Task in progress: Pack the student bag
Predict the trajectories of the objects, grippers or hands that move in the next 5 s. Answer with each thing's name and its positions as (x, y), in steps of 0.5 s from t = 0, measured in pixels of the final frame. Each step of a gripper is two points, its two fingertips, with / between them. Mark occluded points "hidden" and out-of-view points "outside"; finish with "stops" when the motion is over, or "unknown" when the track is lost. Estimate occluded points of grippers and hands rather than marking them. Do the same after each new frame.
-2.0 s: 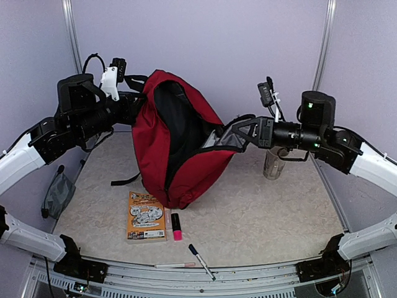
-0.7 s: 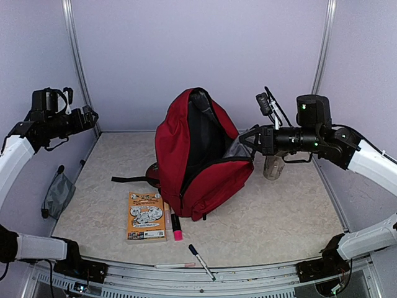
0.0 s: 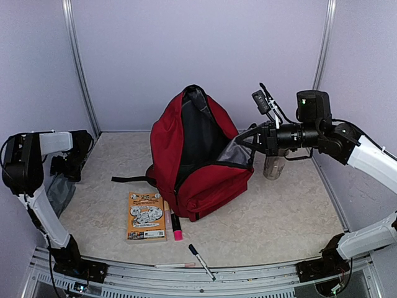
red backpack: (198, 155) (200, 156) (201, 156) (205, 158) (207, 158) (203, 157) (204, 156) (206, 156) (206, 155) (206, 153) (171, 113)
grey fabric pouch: (59, 194) (58, 193) (86, 142) (141, 89) (212, 106) (202, 126) hidden hidden hidden hidden (146, 110)
robot's left gripper: (50, 175)/(68, 180) (52, 188)/(61, 192) (77, 158)/(78, 159) (127, 79)/(128, 79) (200, 93)/(201, 93) (191, 113)/(192, 113) (209, 145)/(210, 145) (199, 138)/(227, 153) (171, 86)/(202, 94) (179, 128)/(191, 132) (154, 82)/(156, 83)
robot's right gripper: (238, 139)/(238, 139) (235, 140)/(235, 140) (234, 139)/(234, 139) (232, 138)/(232, 138) (232, 138)/(232, 138) (235, 135)/(235, 135) (236, 136)/(236, 136) (237, 135)/(237, 135) (237, 135)/(237, 135) (236, 135)/(236, 135) (216, 84)/(216, 84)

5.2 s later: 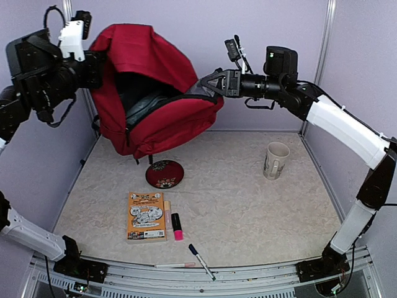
red backpack: (153, 93) (96, 144) (90, 162) (92, 164) (93, 165) (94, 165) (94, 165) (94, 165) (94, 165) (95, 165) (98, 168)
grey fabric pouch: (146, 110) (95, 158) (93, 171) (90, 172) (90, 171) (92, 171) stops
orange paperback book: (146, 217) (146, 217) (146, 217) (147, 215) (153, 208) (155, 210) (156, 211) (154, 208) (153, 208) (163, 206) (178, 204)
black and pink highlighter: (176, 227) (176, 227) (176, 227) (177, 227) hidden hidden (199, 220) (198, 220) (198, 220) hidden hidden
pale highlighter with yellow cap: (167, 215) (167, 215) (167, 215) hidden (177, 209) hidden hidden hidden hidden (187, 202) (197, 195)
robot's left gripper: (103, 57)/(105, 57) (61, 92)/(63, 92) (73, 123)/(74, 123) (77, 128)/(79, 128) (76, 129)/(78, 129) (81, 130)/(82, 129) (82, 130)/(83, 130) (83, 130)/(85, 130) (82, 130)/(83, 130) (82, 130)/(83, 130) (86, 132)/(88, 131)
robot's right gripper: (202, 83)/(202, 83) (159, 161)/(168, 159) (133, 221)/(145, 209) (126, 240)/(134, 225) (144, 238)/(152, 225) (205, 232)/(216, 219) (157, 228)/(172, 215) (143, 237)/(156, 220) (130, 232)/(140, 214) (147, 230)/(155, 219) (207, 230)/(217, 220)

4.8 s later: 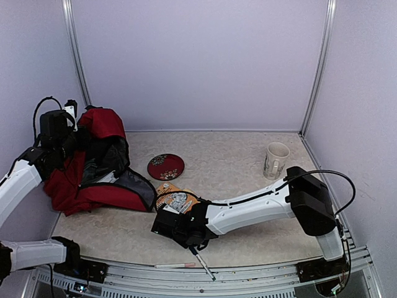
red backpack: (95, 165) (103, 171) (109, 182) (113, 194) (115, 196) (117, 195) (117, 195) (118, 195) (119, 196) (121, 196) (116, 196)
orange paperback book: (175, 204) (182, 205) (184, 206) (185, 206) (184, 206) (180, 205) (175, 203) (175, 204) (177, 205) stops
black and pink highlighter: hidden (213, 217) (213, 217) (220, 214) (222, 213) stops
robot's left gripper: (82, 131)/(83, 130) (96, 135)/(97, 135) (109, 154)/(125, 157) (159, 177)/(177, 187) (174, 206)/(187, 211) (190, 216)/(198, 218) (177, 211)/(190, 219) (166, 210)/(179, 227) (171, 214)/(177, 227) (185, 217)/(188, 227) (180, 220)/(192, 232)
robot's right gripper: (183, 230)/(191, 220) (203, 217)/(215, 210) (199, 209)/(208, 208) (206, 218)/(215, 218) (199, 213)/(207, 215) (194, 210)/(199, 213) (193, 197)/(199, 200) (182, 188)/(189, 187) (187, 197)/(192, 195) (203, 206)/(209, 204) (196, 201)/(204, 199)

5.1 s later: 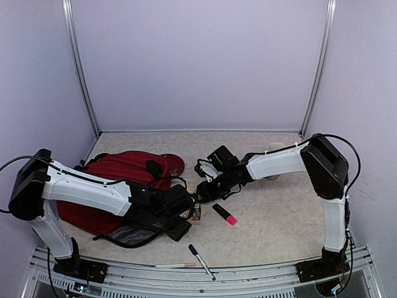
red backpack: (115, 196) (116, 196) (113, 191) (111, 189) (112, 188) (113, 188) (114, 189) (116, 190) stops
orange paperback book: (177, 207) (176, 207) (175, 206) (173, 206) (173, 206) (172, 205) (171, 198) (178, 197) (191, 187) (199, 178) (199, 178)
robot's left gripper: (173, 220)/(186, 232) (137, 232)/(153, 239) (129, 219)/(151, 222) (124, 203)/(144, 200) (139, 206)/(157, 205) (143, 207)/(159, 207) (145, 207)/(161, 207) (147, 209)/(162, 210) (154, 164)/(168, 173) (160, 184)/(167, 205) (180, 187)/(181, 209)
robot's right gripper: (195, 201)/(204, 199) (195, 210)/(204, 208) (191, 212)/(198, 213) (193, 206)/(200, 206) (189, 207)/(200, 206) (186, 204)/(195, 207) (175, 190)/(180, 193) (184, 193)/(185, 193) (204, 184)/(205, 183) (231, 169)/(231, 167) (236, 173)/(235, 170)

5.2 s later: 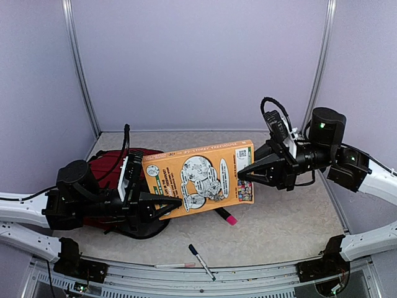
red backpack: (118, 191) (118, 191) (118, 191) (118, 191) (118, 191) (119, 191) (123, 191) (129, 187) (135, 185) (143, 184) (149, 181)
orange paperback book: (198, 179) (198, 180) (190, 173) (191, 180) (216, 174) (245, 173) (240, 176) (216, 176) (174, 182) (154, 179) (151, 173)
pale highlighter with yellow cap: hidden hidden hidden hidden hidden (199, 192) (200, 192) (202, 192) (209, 193) hidden hidden
robot's left gripper: (181, 195)/(181, 201) (180, 198)/(180, 201) (170, 193)/(171, 196) (174, 202)/(174, 204) (162, 167)/(181, 184) (139, 185)/(164, 193) (143, 192)/(146, 194) (140, 152)/(141, 153) (144, 160)/(145, 160) (148, 160)/(149, 161) (147, 155)/(148, 155)
robot's right gripper: (238, 173)/(237, 171) (242, 176)/(238, 168) (255, 179)/(251, 149) (225, 173)/(221, 166) (239, 161)/(240, 159) (259, 170)/(261, 170) (257, 172)/(259, 172) (232, 175)/(232, 175) (190, 183)/(191, 184) (166, 170)/(167, 172) (169, 168)/(170, 170)

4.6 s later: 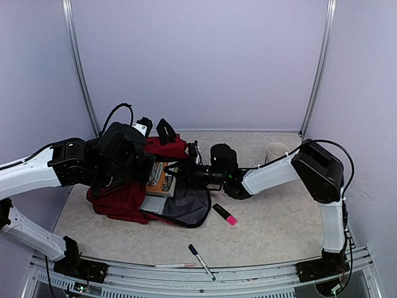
red backpack: (146, 184) (147, 179) (138, 170) (114, 165) (78, 159) (110, 154) (133, 173) (134, 174) (151, 181) (184, 194) (177, 204)
grey fabric pouch: hidden hidden hidden (108, 173) (71, 168) (104, 164) (126, 183) (129, 185) (129, 185) hidden hidden
orange paperback book: (151, 178) (150, 174) (143, 181) (131, 185) (91, 186) (129, 180) (147, 202) (149, 200) (149, 199) hidden (171, 190)
robot's left gripper: (147, 159)/(149, 159) (150, 155)/(151, 155) (120, 140)/(121, 139) (74, 113)/(75, 113) (54, 98)/(55, 97) (82, 93)/(83, 93) (110, 113)/(111, 113) (118, 118)/(119, 118) (123, 126)/(124, 126) (135, 128)/(161, 139) (120, 130)/(139, 141)
robot's right gripper: (167, 169)/(168, 171) (160, 172)/(161, 174) (160, 168)/(173, 167) (197, 139)/(210, 136) (184, 154)/(196, 150) (172, 188)/(169, 170) (158, 244)/(155, 212) (159, 252)/(161, 226) (176, 204)/(176, 204) (198, 145)/(198, 145) (196, 135)/(196, 135)

